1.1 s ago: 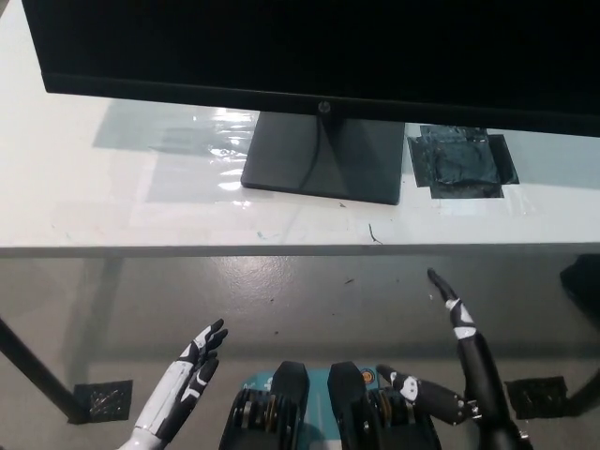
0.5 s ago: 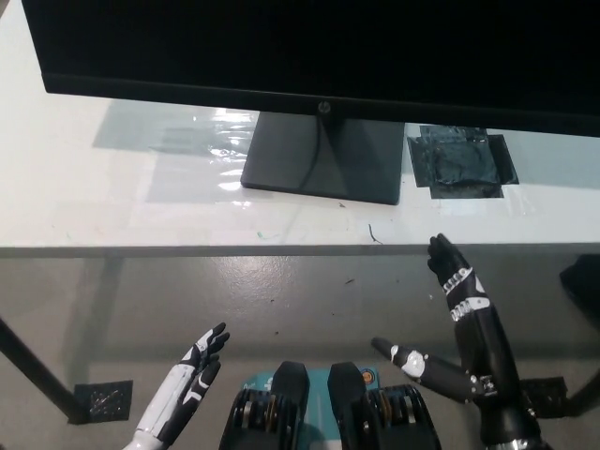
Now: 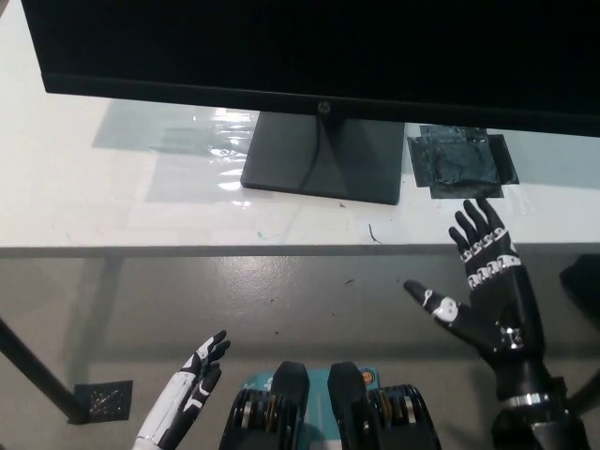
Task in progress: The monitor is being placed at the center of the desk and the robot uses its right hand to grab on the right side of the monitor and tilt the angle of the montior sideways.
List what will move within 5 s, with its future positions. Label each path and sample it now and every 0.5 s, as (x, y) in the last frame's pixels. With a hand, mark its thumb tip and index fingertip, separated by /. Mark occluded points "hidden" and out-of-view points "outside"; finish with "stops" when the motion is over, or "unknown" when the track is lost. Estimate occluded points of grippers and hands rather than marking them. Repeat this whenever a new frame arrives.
black computer monitor: (323, 69) (323, 69) (323, 69) (323, 69) (323, 69) (323, 69) (321, 69) (317, 67) (312, 66) stops
right robot hand: (407, 284)/(480, 199) (436, 215)/(500, 166) (460, 155)/(488, 136) (458, 113)/(467, 113) (453, 107)/(457, 109) (452, 95)/(454, 105) (450, 91)/(450, 103) (444, 87)/(443, 99) (439, 81)/(438, 97) (439, 73)/(438, 94) (442, 74)/(444, 94)

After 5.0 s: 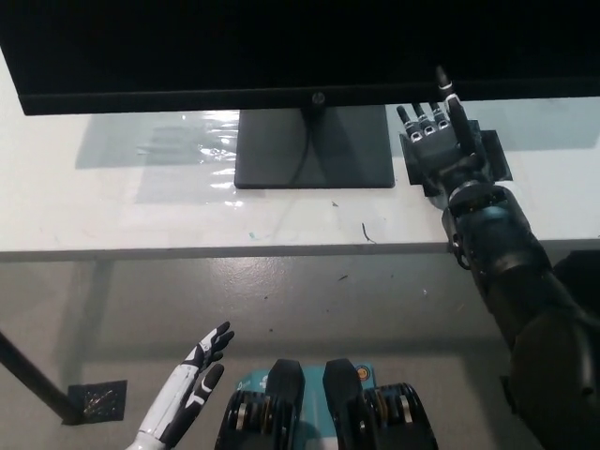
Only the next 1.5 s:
right robot hand: (440, 68)/(441, 91) (472, 157)/(493, 146) (498, 275)/(548, 240) (455, 357)/(517, 276)

